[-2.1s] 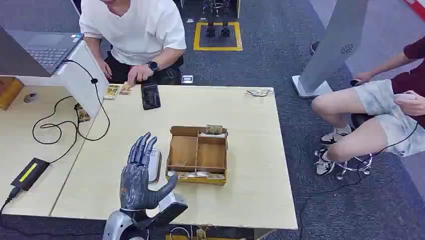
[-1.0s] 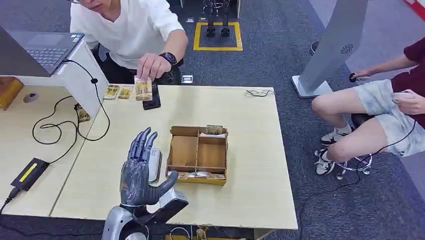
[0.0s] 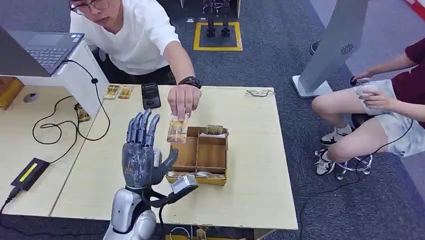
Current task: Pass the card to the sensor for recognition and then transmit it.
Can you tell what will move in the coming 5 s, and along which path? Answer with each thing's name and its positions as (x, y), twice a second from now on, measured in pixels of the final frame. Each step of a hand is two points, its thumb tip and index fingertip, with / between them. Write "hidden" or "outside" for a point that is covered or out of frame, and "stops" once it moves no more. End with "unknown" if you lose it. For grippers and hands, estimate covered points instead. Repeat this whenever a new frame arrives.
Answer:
yellow printed card: (178, 128) (173, 129) (166, 120) hidden hidden hidden hidden hidden hidden hidden hidden
gray card reader: (147, 166) (147, 166) (147, 166) (147, 166) (147, 166) (147, 166) (147, 166) (147, 166) (147, 166) (142, 166) (128, 167)
white handheld controller: (369, 91) (367, 91) (368, 90) (371, 96) (376, 106) (379, 117) (381, 131) (394, 143) (405, 149) (414, 160) (405, 162)
robot hand: (177, 149)/(158, 115) (173, 142)/(167, 106) (167, 130)/(164, 117) (160, 126)/(158, 119) (153, 123)/(153, 118) (147, 125)/(147, 120) (146, 132)/(145, 127) (134, 142)/(133, 137) (116, 143)/(115, 139) (102, 147)/(101, 143) (97, 154)/(96, 150)
left person's hand with watch: (175, 112)/(177, 118) (171, 111)/(171, 119) (164, 105)/(165, 112) (168, 107)/(167, 113) (181, 113)/(180, 118) (183, 115)/(183, 120) (182, 115)/(183, 121) (181, 117)/(181, 123) (181, 117)/(181, 123) (145, 129)/(141, 139) (131, 140)/(126, 152)
right person's near hand: (364, 91)/(359, 97) (363, 90)/(357, 97) (364, 90)/(358, 96) (369, 96)/(362, 102) (377, 106)/(369, 113) (379, 117)/(371, 122) (384, 129)/(377, 137) (391, 136)/(392, 148) (403, 141)/(403, 154) (411, 152)/(412, 165) (401, 155)/(403, 168)

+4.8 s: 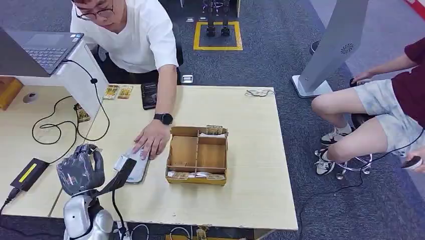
yellow printed card: hidden hidden hidden hidden hidden hidden (141, 110) (163, 90) (167, 90) (127, 91) (111, 91)
gray card reader: (135, 166) (119, 168) (115, 169) stops
white handheld controller: (413, 163) (392, 161) (380, 163) (378, 164) (395, 129) (394, 84) (372, 59) (360, 52) (368, 57) (396, 75) (415, 91)
robot hand: (96, 151)/(94, 147) (99, 159)/(98, 155) (114, 168)/(112, 163) (121, 168)/(119, 163) (123, 168)/(120, 162) (128, 158)/(126, 153) (143, 111)/(142, 106) (169, 94)/(164, 79) (186, 101)/(179, 66) (186, 107)/(176, 65) (180, 123)/(163, 81)
left person's hand with watch: (135, 140)/(132, 152) (124, 139)/(117, 152) (123, 138)/(123, 147) (130, 138)/(128, 144) (140, 132)/(142, 138) (142, 121)/(147, 133) (142, 101)/(149, 118) (164, 86)/(162, 94) (165, 85)/(164, 93) (123, 84)/(121, 91) (105, 87)/(105, 95)
right person's near hand: (409, 155)/(412, 168) (390, 154)/(389, 166) (378, 156)/(375, 167) (376, 157)/(373, 168) (395, 122)/(387, 131) (393, 84)/(384, 91) (369, 60)/(364, 65) (357, 53)/(353, 59) (365, 58)/(360, 64) (394, 74)/(386, 81) (415, 90)/(406, 97)

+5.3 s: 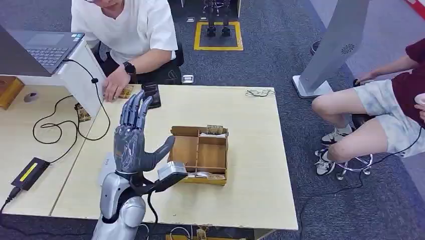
white handheld controller: (423, 101) (408, 96) (397, 96) (385, 101) (379, 105) (376, 110) (378, 109) (377, 110) (376, 111) (381, 107) (375, 113)
robot hand: (173, 137)/(151, 97) (177, 168)/(167, 131) (199, 194)/(208, 162) (205, 200)/(219, 170) (201, 192)/(214, 160) (192, 182)/(199, 147) (189, 178)/(196, 149) (191, 176)/(196, 164) (189, 177)/(194, 165) (185, 178)/(195, 147) (181, 178)/(190, 145)
left person's hand with watch: (105, 89)/(106, 99) (158, 103)/(163, 108) (170, 112)/(173, 118) stops
right person's near hand: (424, 99)/(416, 107) (408, 95)/(398, 101) (397, 94)/(387, 99) (384, 97)/(375, 100) (379, 103)/(371, 108) (377, 109)/(369, 115) (379, 107)/(371, 112) (379, 108)/(370, 113) (378, 109)/(370, 115) (381, 105)/(373, 113) (376, 112)/(369, 118)

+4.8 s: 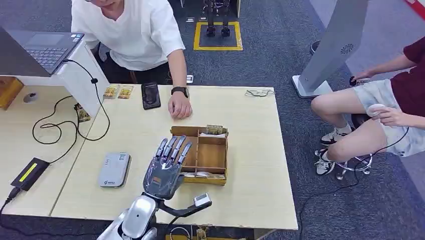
divided cardboard box: (197, 155) (197, 155) (197, 155) (194, 162) (192, 164) stops
card in clear sleeve: (180, 174) (180, 174) (180, 174) (177, 180) (173, 182) (170, 181) hidden hidden hidden hidden (177, 115)
white handheld controller: (377, 111) (372, 117) (373, 117) (374, 116) (375, 115) (377, 113) (386, 100) (386, 87) (374, 76) (360, 64) (346, 53)
robot hand: (183, 176)/(191, 143) (179, 180)/(190, 148) (179, 184)/(191, 157) (179, 181)/(186, 167) (173, 178)/(178, 164) (170, 176)/(175, 163) (174, 176)/(179, 165) (177, 168)/(182, 158) (178, 151)/(183, 140) (180, 131)/(184, 120) (181, 111)/(185, 100)
left person's hand with watch: (170, 112)/(173, 118) (170, 112)/(173, 118) (170, 112)/(173, 118) (170, 112)/(173, 118) (170, 112)/(173, 118) (170, 112)/(173, 118) (168, 109)/(171, 116) (168, 104)/(170, 115) (170, 104)/(173, 115) (173, 107)/(177, 117) (176, 111)/(181, 119)
right person's near hand: (378, 109)/(371, 116) (373, 115)/(367, 122) (375, 115)/(367, 121) (376, 115)/(369, 121) (377, 114)/(370, 120) (379, 112)/(371, 118) (386, 100)/(378, 106) (385, 87)/(376, 94) (373, 76)/(365, 83) (358, 64)/(352, 71) (344, 53)/(339, 59)

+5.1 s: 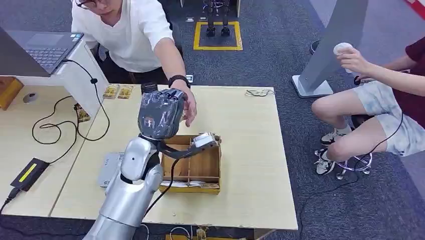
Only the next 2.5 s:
card in clear sleeve: (177, 115) hidden (181, 89) (170, 89) (150, 90) (131, 90)
white handheld controller: (343, 50) (348, 49) (366, 50) (385, 57) (401, 68) (417, 78)
robot hand: (181, 107)/(185, 96) (187, 104)/(190, 88) (191, 107)/(189, 76) (187, 116)/(178, 77) (180, 126)/(161, 87) (173, 136)/(145, 97)
left person's hand with watch: (177, 111)/(182, 119) (183, 109)/(186, 119) (183, 93)/(183, 104) (168, 84)/(166, 94) (145, 84)/(143, 92) (123, 84)/(120, 91)
right person's near hand: (341, 50)/(337, 57) (346, 48)/(341, 55) (363, 47)/(356, 56) (383, 54)/(376, 63) (399, 65)/(393, 72) (416, 75)/(410, 81)

